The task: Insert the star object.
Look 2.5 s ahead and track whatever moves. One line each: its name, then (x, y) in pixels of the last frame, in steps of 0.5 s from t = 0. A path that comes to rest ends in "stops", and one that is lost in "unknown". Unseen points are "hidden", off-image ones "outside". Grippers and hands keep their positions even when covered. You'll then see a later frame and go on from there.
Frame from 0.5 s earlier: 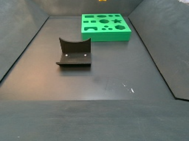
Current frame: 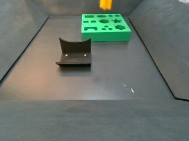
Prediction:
yellow star peg: (106, 4) (115, 10) (118, 11) stops

